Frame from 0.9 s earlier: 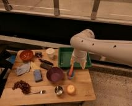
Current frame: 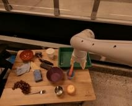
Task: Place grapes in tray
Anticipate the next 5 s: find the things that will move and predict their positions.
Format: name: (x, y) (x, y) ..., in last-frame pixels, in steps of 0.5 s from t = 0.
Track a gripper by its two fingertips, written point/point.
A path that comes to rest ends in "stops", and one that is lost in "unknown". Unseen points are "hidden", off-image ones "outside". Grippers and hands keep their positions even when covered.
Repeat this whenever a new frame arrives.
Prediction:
robot's right gripper: (73, 63)/(86, 67) (73, 63)/(86, 67) (73, 63)/(86, 67) (70, 60)/(83, 64) (56, 56)/(69, 59) (56, 56)/(69, 59) (42, 62)/(55, 63) (30, 66)/(45, 65) (28, 68)/(42, 67) (18, 78)/(32, 76) (13, 80)/(28, 77)

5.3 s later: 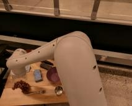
bunch of dark red grapes: (22, 87) (22, 87) (22, 88) (19, 88) (26, 80) (39, 67) (48, 58) (53, 54) (59, 51) (63, 51) (68, 51)
robot's right gripper: (13, 80)/(28, 77) (16, 84)/(30, 81) (16, 87)/(29, 84) (21, 86)/(24, 86) (25, 78)/(26, 78) (41, 62)/(42, 62) (53, 52)/(54, 52) (54, 51)/(55, 52) (60, 49)/(61, 49) (77, 44)/(77, 44) (76, 46)/(77, 46)

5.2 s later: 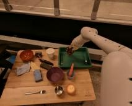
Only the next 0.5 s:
bunch of dark red grapes: (70, 51) (65, 56)
robot's right gripper: (72, 47)/(74, 48) (64, 52)/(70, 56)

